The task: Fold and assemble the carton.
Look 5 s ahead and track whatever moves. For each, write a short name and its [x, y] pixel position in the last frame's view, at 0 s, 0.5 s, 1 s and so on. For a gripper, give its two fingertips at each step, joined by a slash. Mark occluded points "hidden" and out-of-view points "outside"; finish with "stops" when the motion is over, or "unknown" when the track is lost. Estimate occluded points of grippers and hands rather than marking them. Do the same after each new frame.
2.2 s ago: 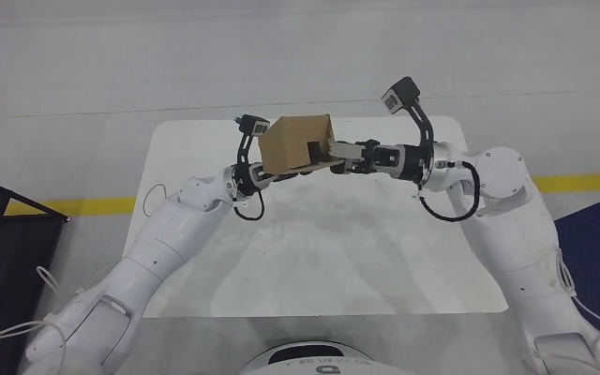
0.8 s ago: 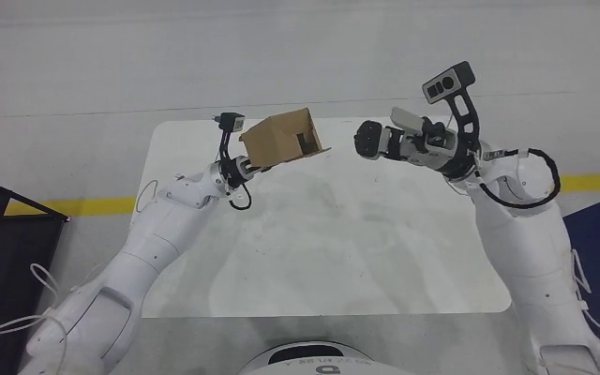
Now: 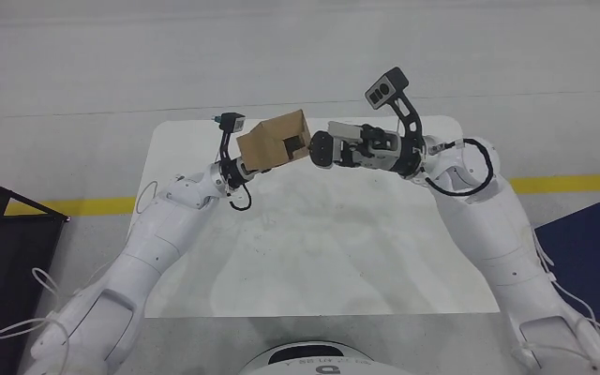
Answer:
brown cardboard carton: [276, 142] [273, 138] [275, 132] [270, 121] [271, 119] [270, 118] [272, 119] [272, 117] [270, 118] stops
robot's left gripper: [296, 145]/[296, 145] [292, 140]/[292, 140] [287, 136]/[287, 136] [272, 116]/[272, 117] [273, 115]/[273, 115] stops
robot's right gripper: [335, 123]/[310, 149] [335, 107]/[307, 134] [370, 71]/[334, 99] [375, 59]/[332, 114] [334, 64]/[313, 130] [327, 64]/[307, 127] [312, 79]/[300, 115] [349, 57]/[325, 106] [328, 84]/[315, 128] [303, 89]/[298, 126] [296, 92]/[291, 125]

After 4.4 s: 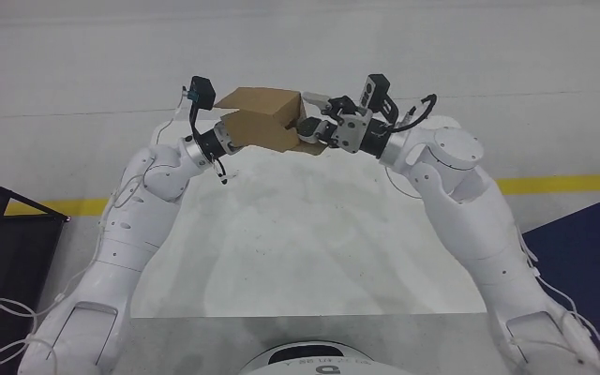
brown cardboard carton: [266, 119] [267, 117] [268, 115] [262, 105] [267, 112] [267, 118] [270, 127] [273, 137] [278, 133] [284, 127] [290, 120]
robot's left gripper: [275, 113]/[275, 113] [274, 111]/[274, 112] [270, 109]/[270, 110] [264, 99]/[264, 100] [273, 111]/[273, 112] [276, 121]/[276, 121] [278, 127]/[278, 128] [279, 140]/[279, 140] [285, 147]/[286, 148] [290, 144]/[290, 144] [293, 145]/[293, 145]
robot's right gripper: [307, 88]/[300, 127] [296, 92]/[291, 125] [376, 51]/[345, 92] [343, 112]/[328, 144] [318, 104]/[309, 130] [306, 118]/[304, 131] [314, 129]/[315, 139] [322, 120]/[320, 141] [320, 116]/[317, 138] [355, 85]/[343, 108] [380, 76]/[351, 118]

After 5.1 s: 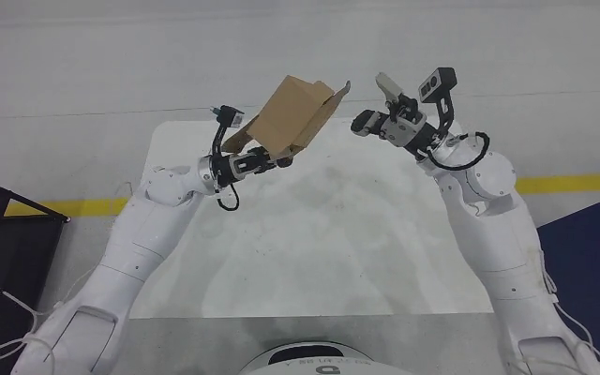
brown cardboard carton: [291, 119] [281, 120] [288, 122] [298, 124] [298, 126] [297, 128] [298, 129] [299, 129] [300, 131] [301, 132] [304, 128]
robot's left gripper: [295, 149]/[295, 149] [274, 157]/[273, 157] [290, 169]/[289, 168] [299, 166]/[299, 166] [303, 168]/[302, 167] [302, 170]/[302, 170] [303, 171]/[302, 170] [306, 173]/[306, 173] [308, 175]/[307, 174] [306, 173]/[305, 172] [306, 166]/[305, 165]
robot's right gripper: [384, 73]/[354, 115] [404, 75]/[379, 64] [357, 73]/[347, 58] [339, 98]/[335, 77] [341, 87]/[338, 71] [343, 79]/[334, 65] [329, 95]/[318, 80] [314, 86]/[310, 83] [337, 76]/[331, 69] [321, 84]/[316, 78] [332, 79]/[321, 82]

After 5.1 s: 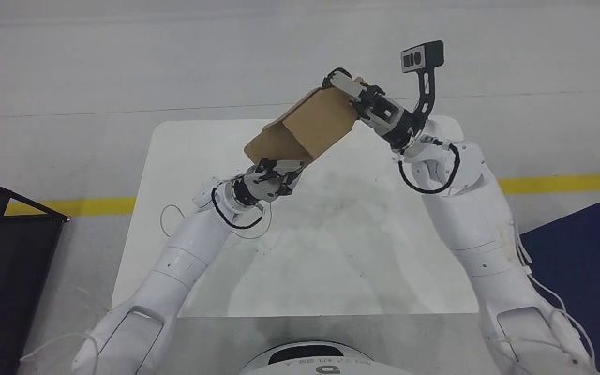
brown cardboard carton: [305, 127] [303, 126] [303, 126] [305, 126] [303, 126] [298, 122] [296, 119] stops
robot's right gripper: [338, 74]/[325, 79] [339, 72]/[334, 75] [328, 79]/[328, 79] [348, 68]/[344, 70] [341, 67]/[338, 69] [359, 59]/[353, 64] [368, 62]/[361, 66] [335, 82]/[339, 81] [344, 72]/[341, 76] [332, 83]/[332, 83] [337, 85]/[335, 87]

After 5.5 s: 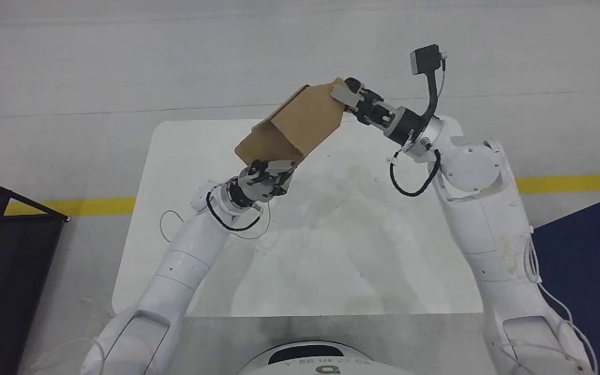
brown cardboard carton: [292, 124] [291, 129] [295, 136] [304, 147] [314, 163] [317, 172] [317, 176] [318, 177] [316, 173] [312, 166] [307, 159]
robot's left gripper: [297, 165]/[297, 165] [297, 167]/[297, 166] [304, 172]/[304, 172] [310, 181]/[310, 181] [321, 197]/[321, 197] [323, 208]/[323, 208] [324, 199]/[324, 199] [329, 192]/[329, 192] [325, 184]/[325, 184] [320, 173]/[321, 174] [316, 165]/[316, 165]
robot's right gripper: [334, 89]/[340, 88] [335, 103]/[345, 100] [339, 107]/[342, 108] [333, 116]/[342, 114] [340, 145]/[353, 126] [338, 164]/[358, 134] [337, 170]/[363, 133] [336, 172]/[365, 131] [359, 135]/[390, 99] [351, 142]/[383, 108] [371, 109]/[397, 88]

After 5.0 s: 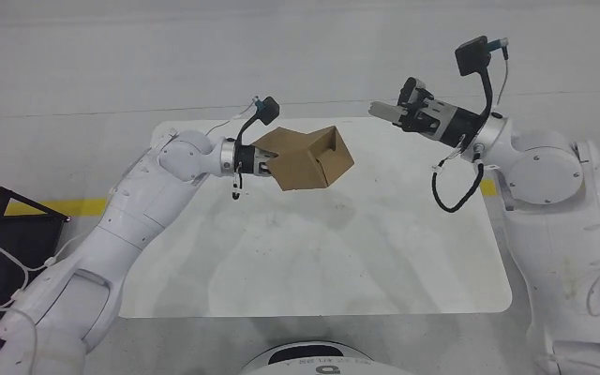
brown cardboard carton: [307, 159] [281, 151] [279, 159] [294, 179] [300, 187] [300, 187] [294, 190] [285, 197] [284, 201] stops
robot's left gripper: [316, 165]/[316, 165] [286, 151]/[286, 152] [261, 136]/[261, 136] [279, 134]/[281, 157] [272, 116]/[296, 159] [224, 147]/[259, 177] [223, 152]/[261, 180] [211, 164]/[249, 188] [233, 183]/[267, 209] [218, 183]/[256, 206] [232, 181]/[268, 204]
robot's right gripper: [371, 109]/[397, 88] [397, 106]/[428, 85] [359, 156]/[398, 131] [352, 163]/[386, 147] [346, 170]/[376, 151] [312, 199]/[344, 162] [303, 179]/[326, 166] [297, 185]/[298, 185] [286, 182]/[302, 155] [310, 204]/[336, 168] [294, 206]/[319, 178]

